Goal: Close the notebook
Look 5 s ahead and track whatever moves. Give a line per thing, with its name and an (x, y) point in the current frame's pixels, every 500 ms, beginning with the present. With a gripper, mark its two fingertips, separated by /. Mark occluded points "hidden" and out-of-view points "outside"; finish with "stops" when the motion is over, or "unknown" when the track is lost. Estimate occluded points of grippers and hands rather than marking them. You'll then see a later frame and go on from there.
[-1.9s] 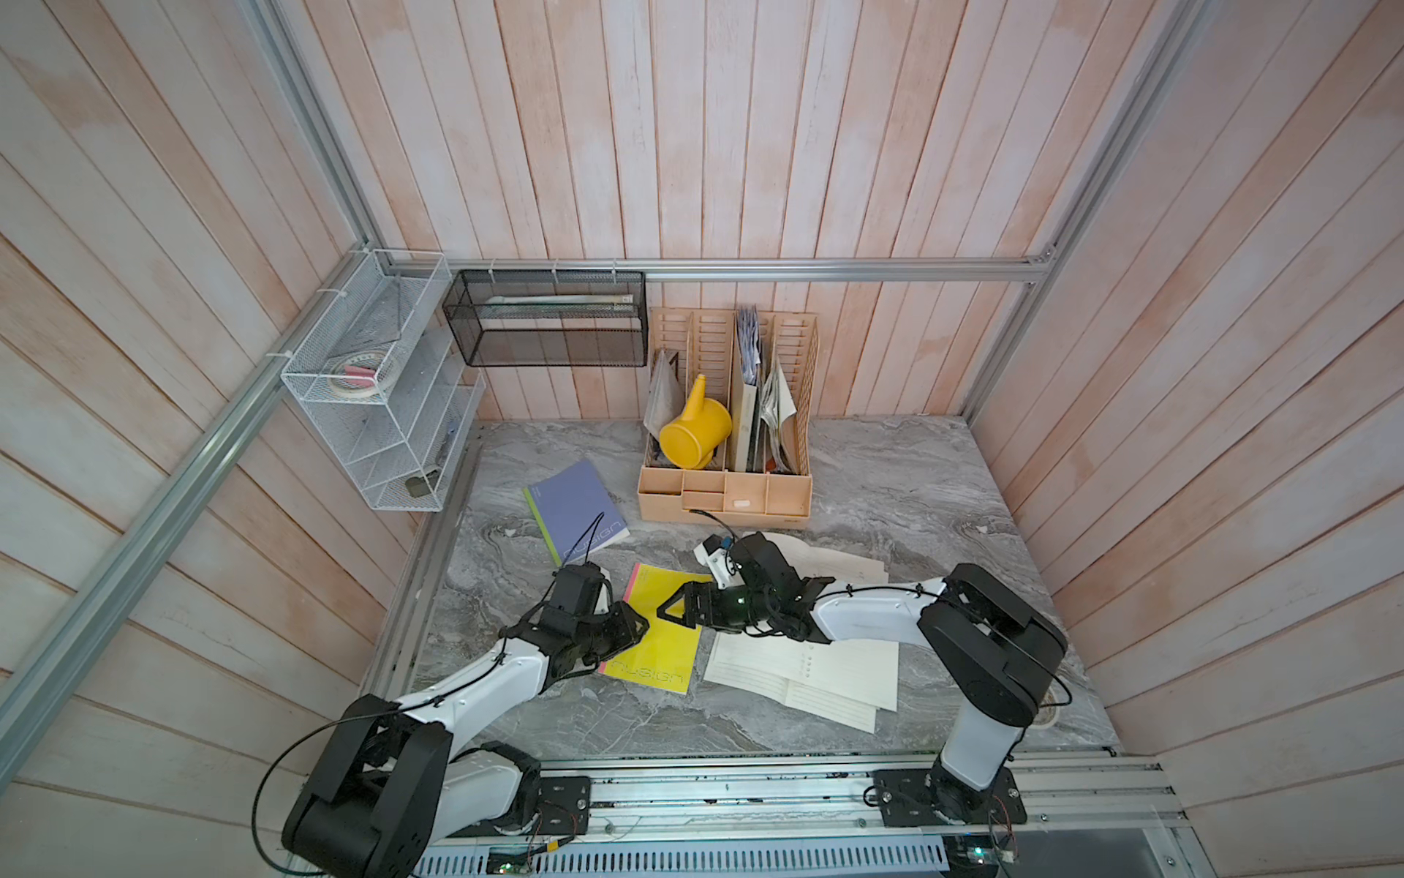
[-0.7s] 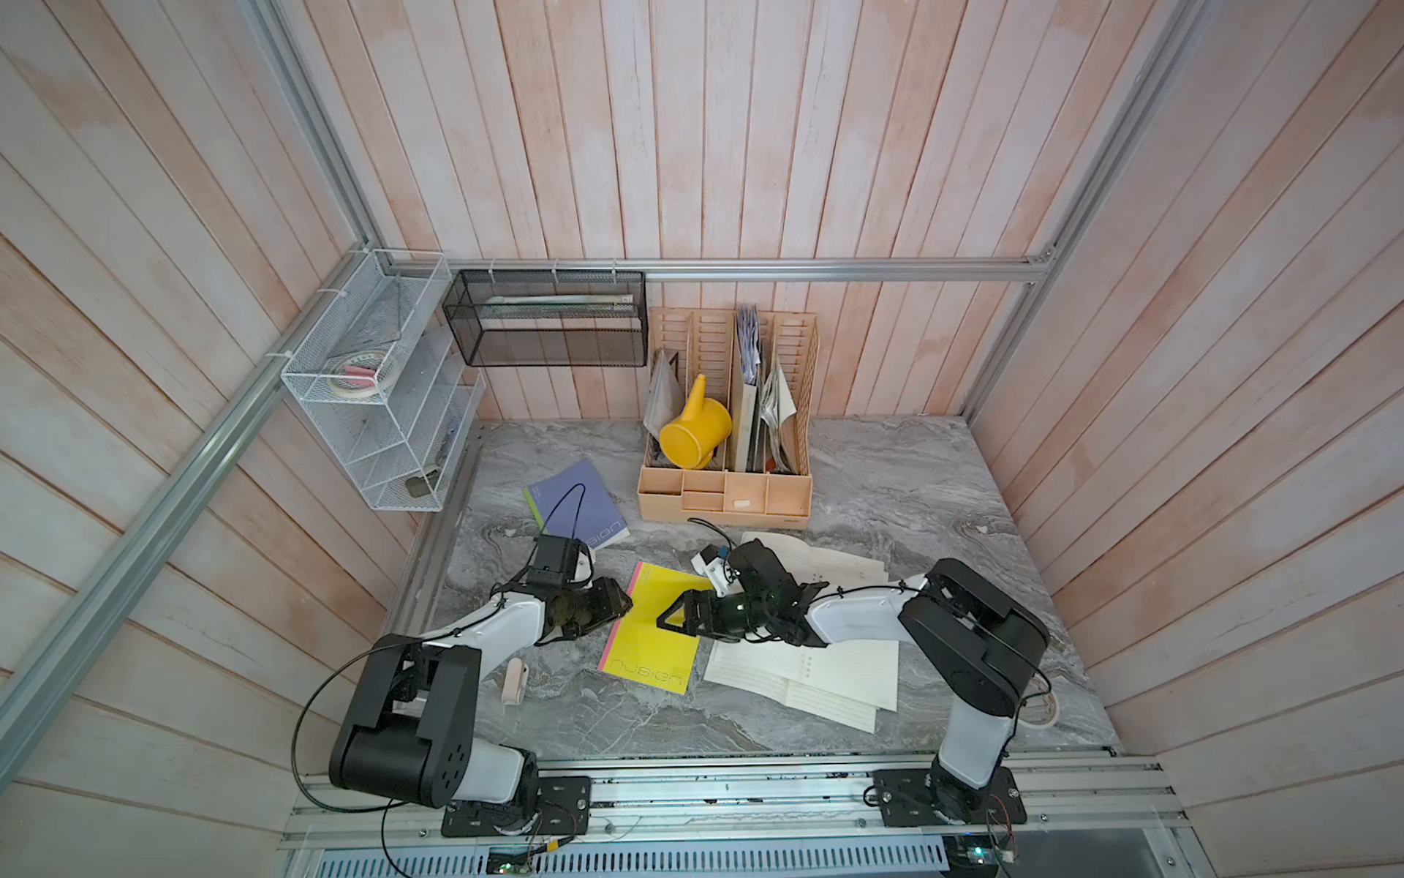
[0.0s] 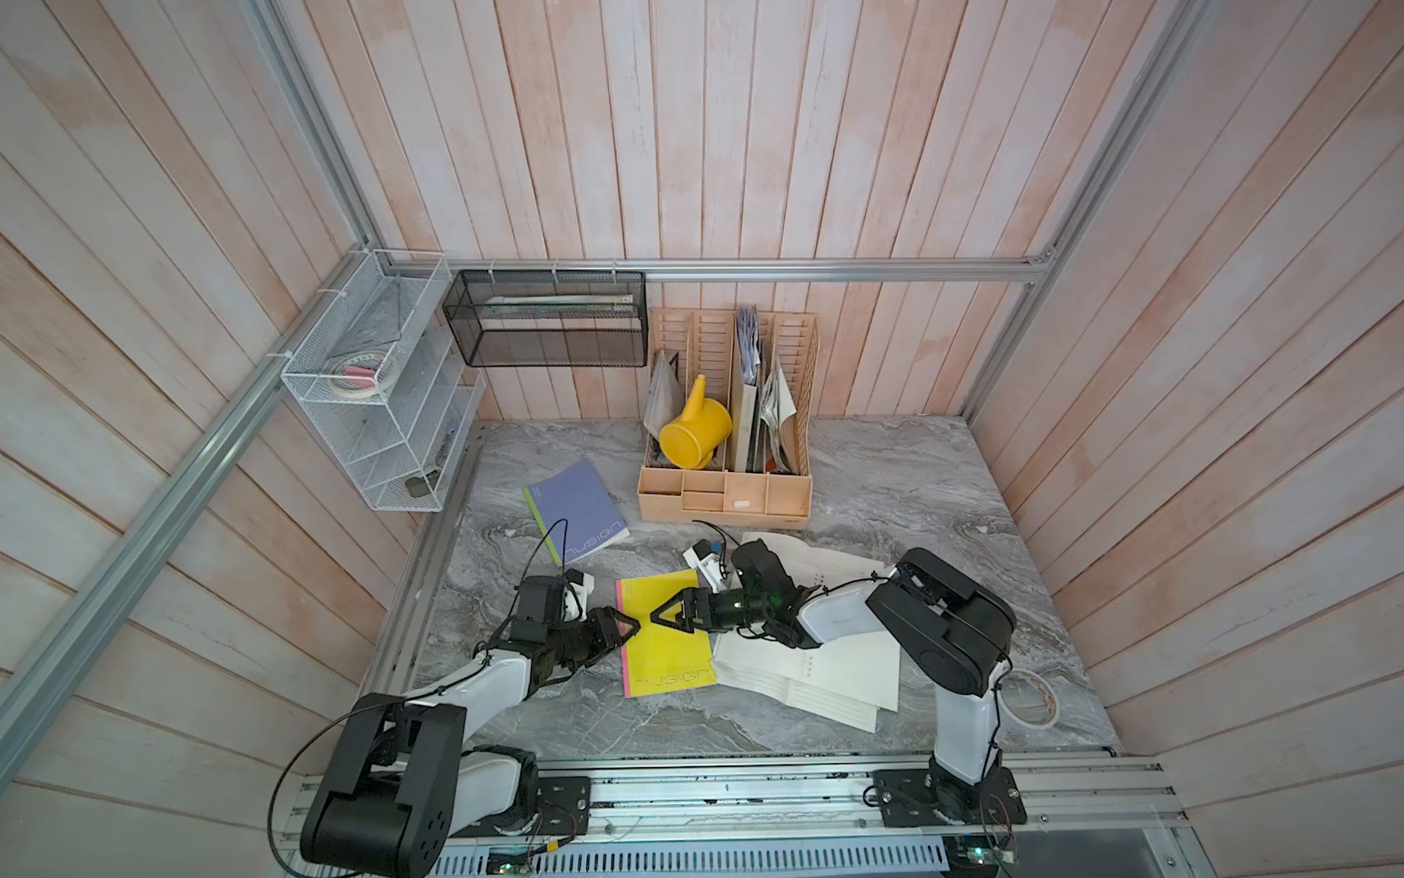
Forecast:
robot's right gripper: (652, 619)/(677, 621) (653, 618)/(681, 619) (668, 615)/(703, 614) (679, 603)/(716, 602) (685, 615)/(724, 614) (677, 607)/(716, 607) (667, 603)/(704, 601) stops

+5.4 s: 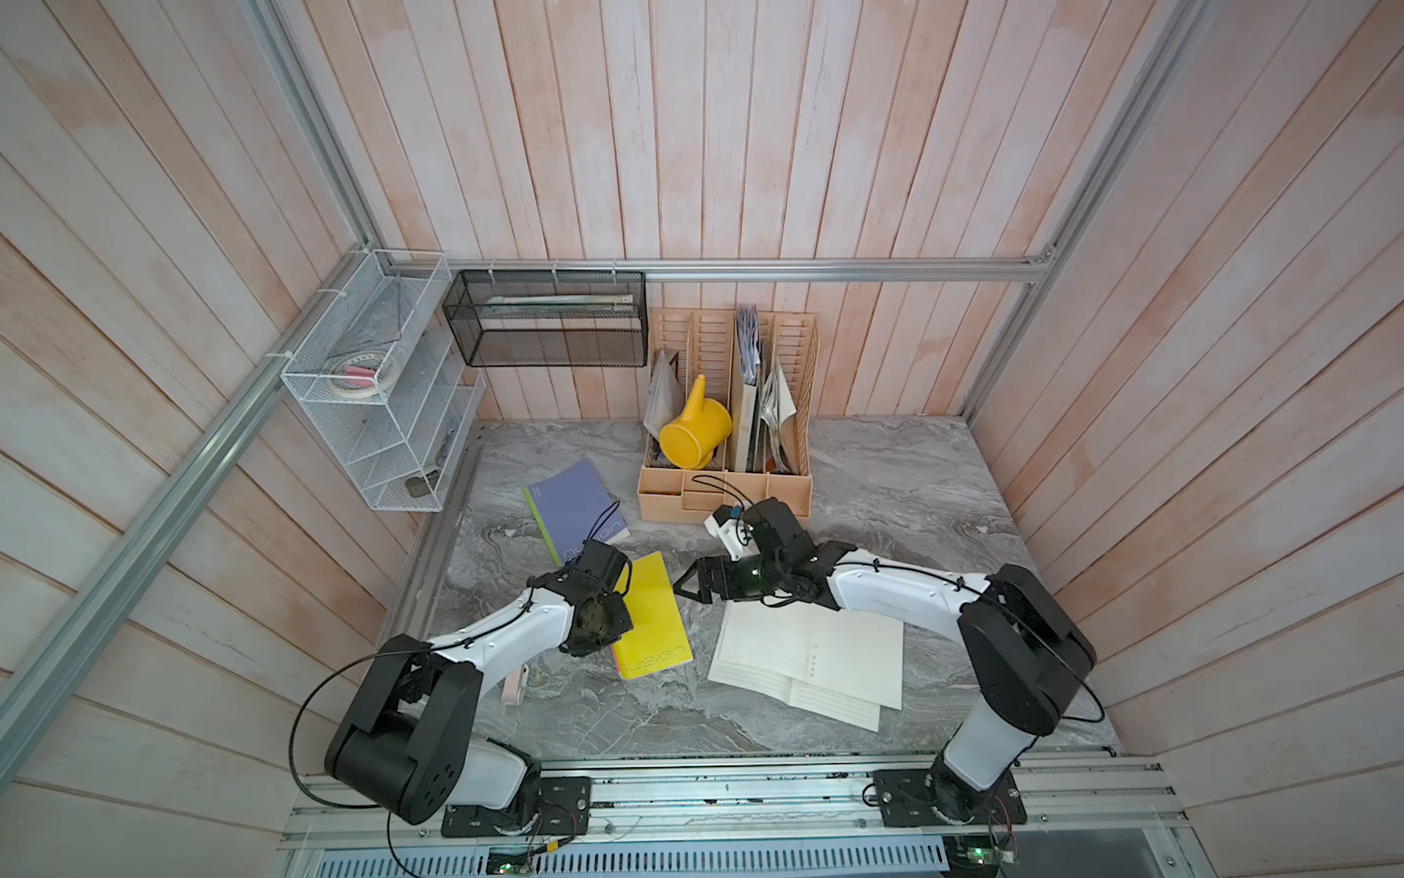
yellow notebook with pink spine: (643, 617) (632, 628) (630, 632) (607, 567) (584, 502) (572, 470) (577, 486) (582, 502) stops
robot's left gripper: (608, 635)/(610, 634) (600, 651)/(601, 650) (596, 643)/(599, 642) (574, 531)/(576, 530) (566, 470)/(567, 470) (558, 500)/(559, 499) (554, 520)/(555, 519) (557, 517)/(558, 516) (565, 511)/(567, 511) (549, 518)/(560, 513) (536, 519)/(553, 511)
robot's right gripper: (675, 589)/(710, 588) (697, 572)/(730, 571) (709, 571)/(740, 572) (708, 572)/(739, 573) (716, 572)/(748, 575) (718, 567)/(752, 570) (720, 570)/(753, 574) stops

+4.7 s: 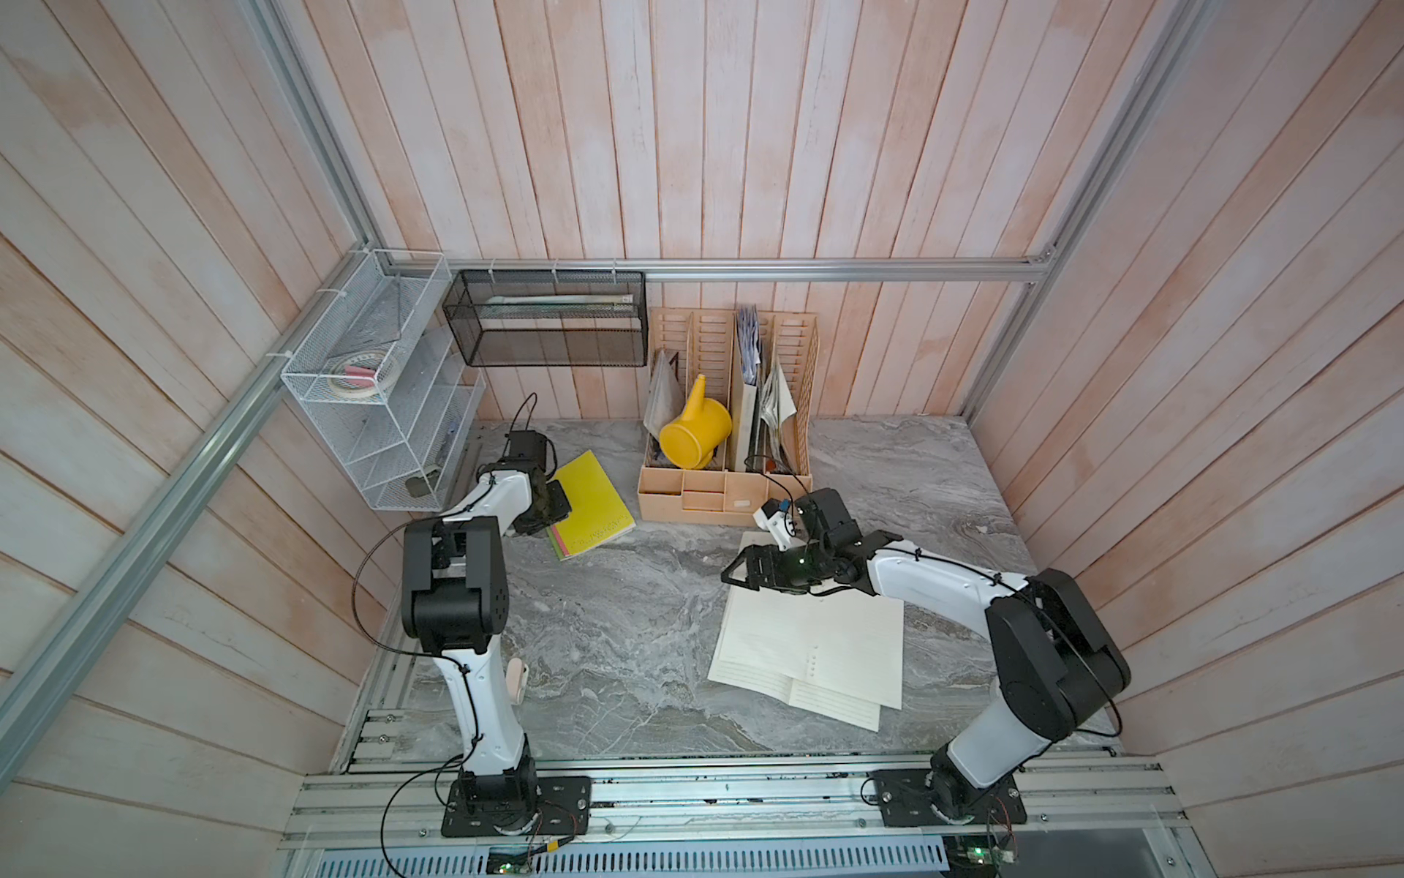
yellow notebook with pink spine: (810, 637) (810, 631) (811, 625) (812, 619) (810, 619) (809, 618) (807, 617) (804, 619) (803, 624) (750, 626) (684, 626)
robot's left gripper: (542, 522)/(557, 514) (563, 516)/(582, 508) (671, 605)/(688, 598) (726, 660)/(740, 648) (743, 678)/(754, 662) (743, 680)/(753, 661) (736, 660)/(745, 642) (747, 655)/(747, 654) (759, 631)/(760, 631) (678, 628)/(679, 628) (608, 649)/(608, 648)
robot's right gripper: (722, 577)/(756, 582) (729, 580)/(763, 583) (799, 585)/(835, 599) (825, 611)/(863, 633) (827, 618)/(865, 641) (824, 618)/(862, 640) (823, 617)/(860, 640) (821, 618)/(858, 640) (826, 608)/(865, 631) (773, 597)/(813, 610) (724, 585)/(758, 594)

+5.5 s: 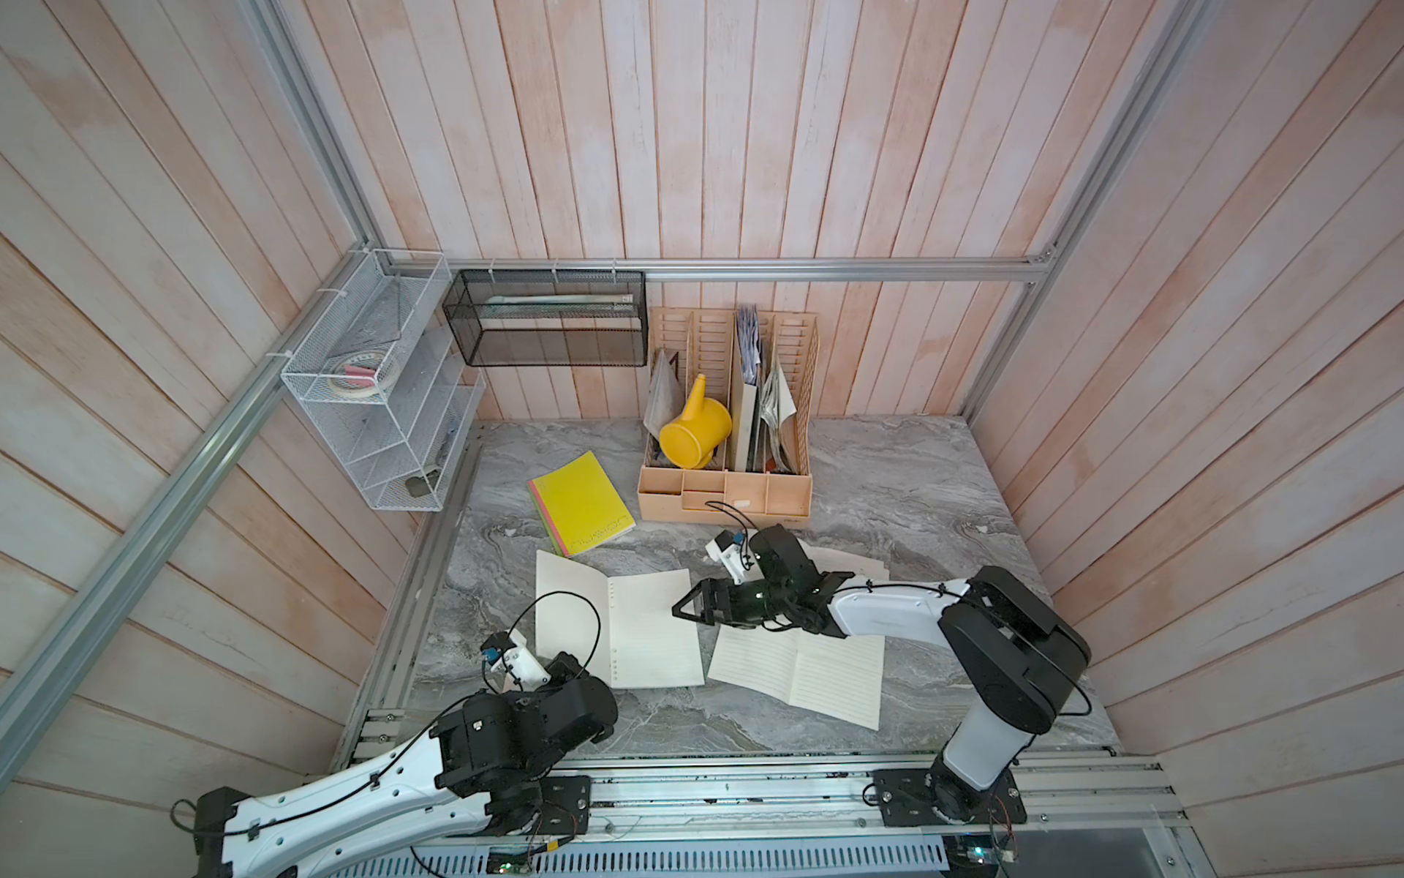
robot's left gripper: (572, 661)/(572, 661) (569, 658)/(569, 657) (588, 651)/(599, 643) (616, 640)/(630, 631) (606, 604)/(619, 595) (633, 605)/(642, 593) (637, 617)/(646, 606) (635, 629)/(645, 619) (634, 628)/(644, 618) (619, 625)/(631, 613) (603, 632)/(620, 617)
robot's right gripper: (673, 611)/(703, 615) (654, 624)/(682, 628) (653, 624)/(681, 628) (653, 624)/(681, 628) (654, 626)/(682, 628) (654, 627)/(683, 628) (654, 626)/(685, 628) (653, 616)/(685, 614) (643, 605)/(672, 605) (650, 629)/(682, 631) (650, 630)/(682, 631)

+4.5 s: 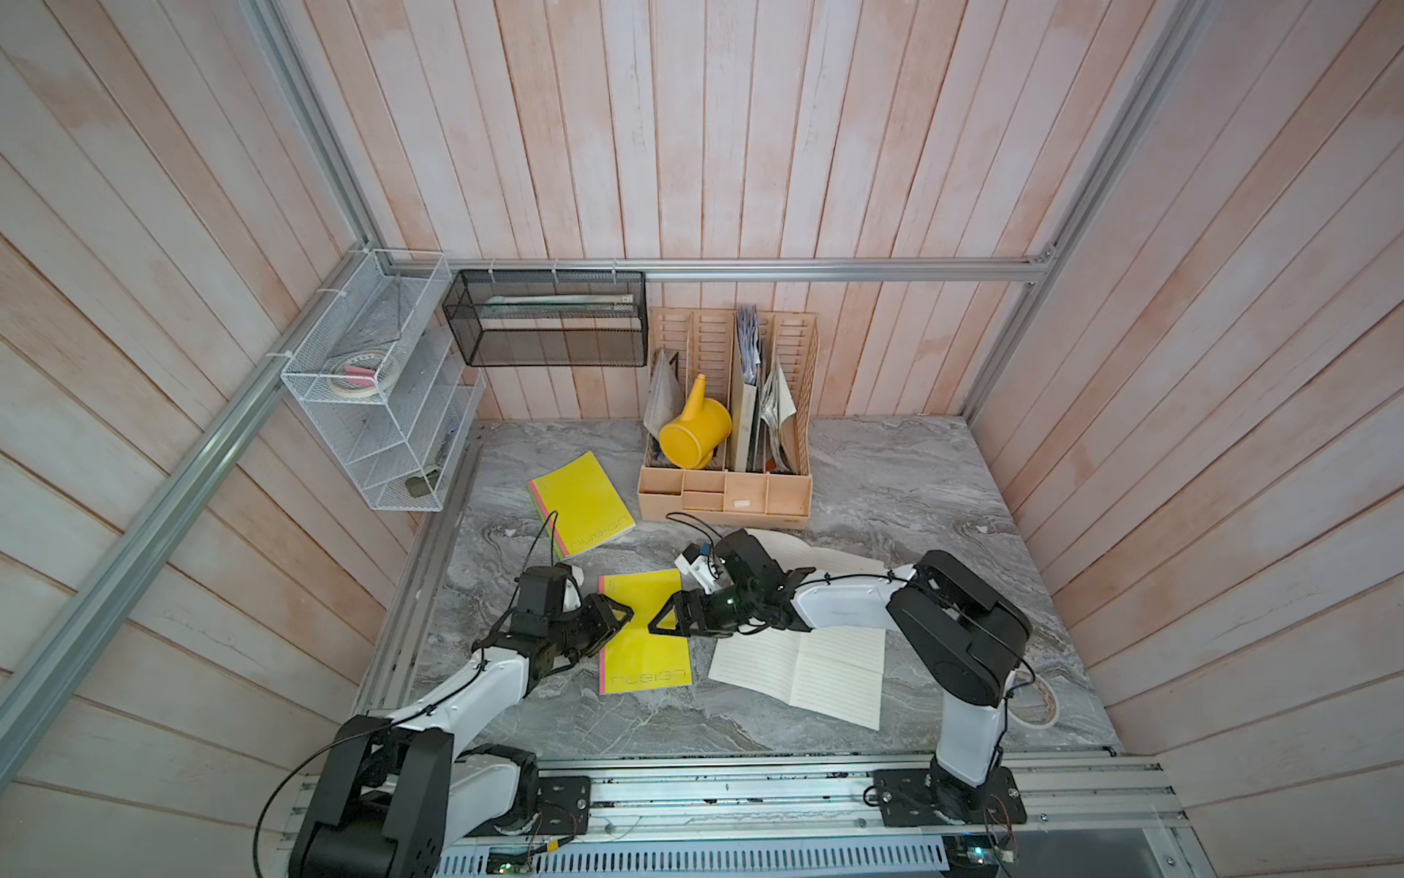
yellow notebook with pink spine: (643, 632) (643, 632) (644, 632) (651, 631) (656, 630) (656, 630) (651, 623) (634, 616) (615, 586) (599, 543) (588, 471)
robot's left gripper: (619, 625)/(631, 613) (603, 632)/(620, 617) (587, 630)/(609, 614) (613, 646)/(630, 630) (620, 625)/(633, 610) (626, 635)/(635, 624) (634, 633)/(636, 631) (608, 629)/(610, 627) (597, 627)/(599, 626) (589, 540)/(592, 539) (574, 462)/(576, 461)
robot's right gripper: (650, 629)/(682, 631) (650, 630)/(682, 631) (649, 630)/(681, 631) (647, 625)/(676, 626) (645, 623)/(672, 623) (644, 623)/(671, 623) (644, 622)/(671, 623) (653, 622)/(683, 624) (677, 611)/(708, 614) (677, 607)/(707, 610) (677, 595)/(707, 599)

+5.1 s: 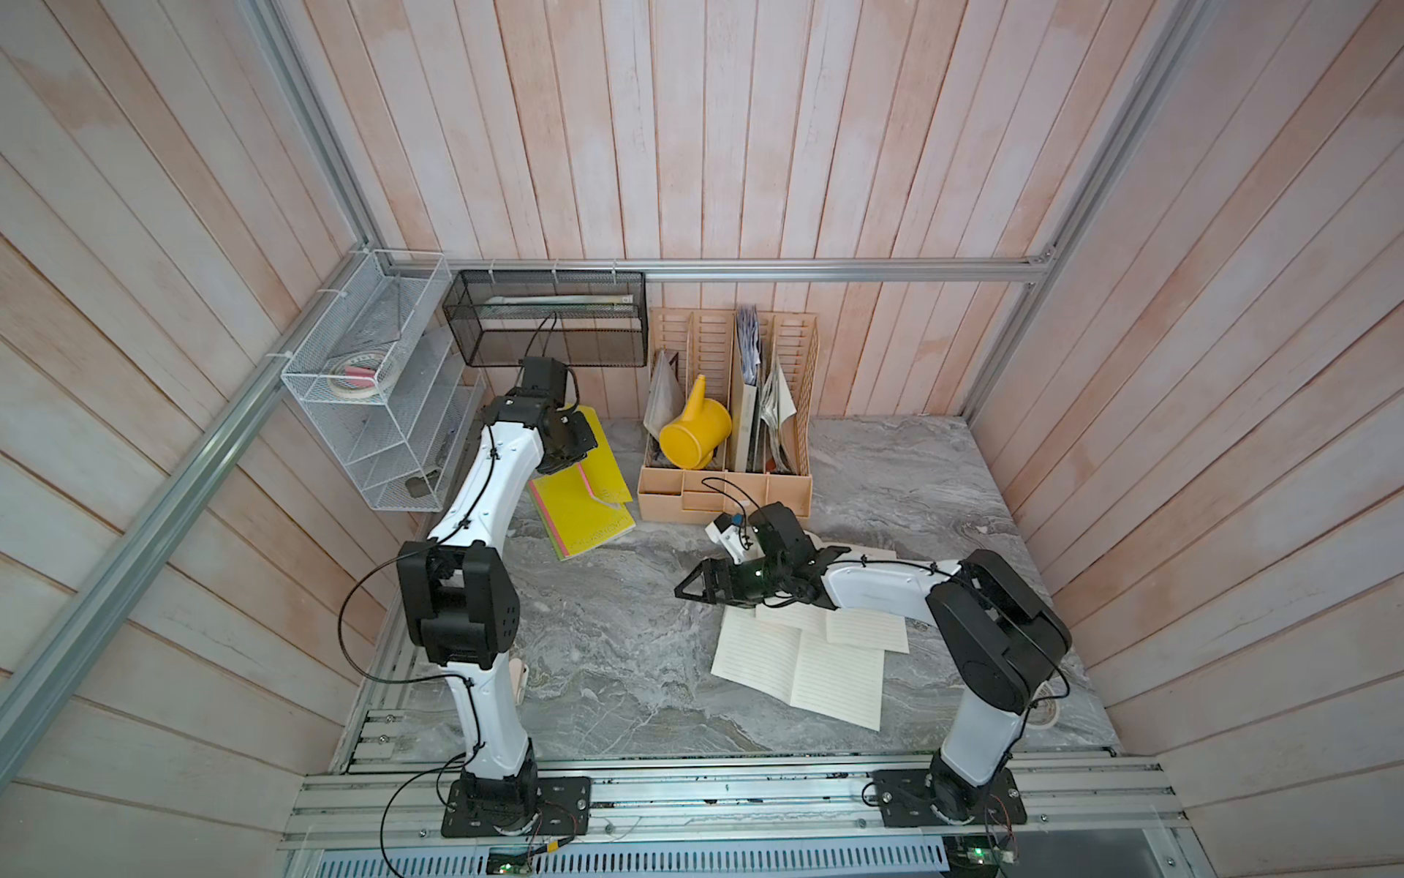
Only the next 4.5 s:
yellow notebook with pink spine: (586, 457) (588, 481) (586, 496) (586, 500) stops
robot's left gripper: (577, 452)/(579, 451) (577, 472)/(579, 471) (571, 491)/(573, 490) (567, 501)/(569, 500) (563, 509)/(565, 508) (561, 513)/(562, 512) (560, 512)/(562, 512) (559, 513)/(561, 512) (553, 520)/(562, 515) (545, 530)/(560, 524)

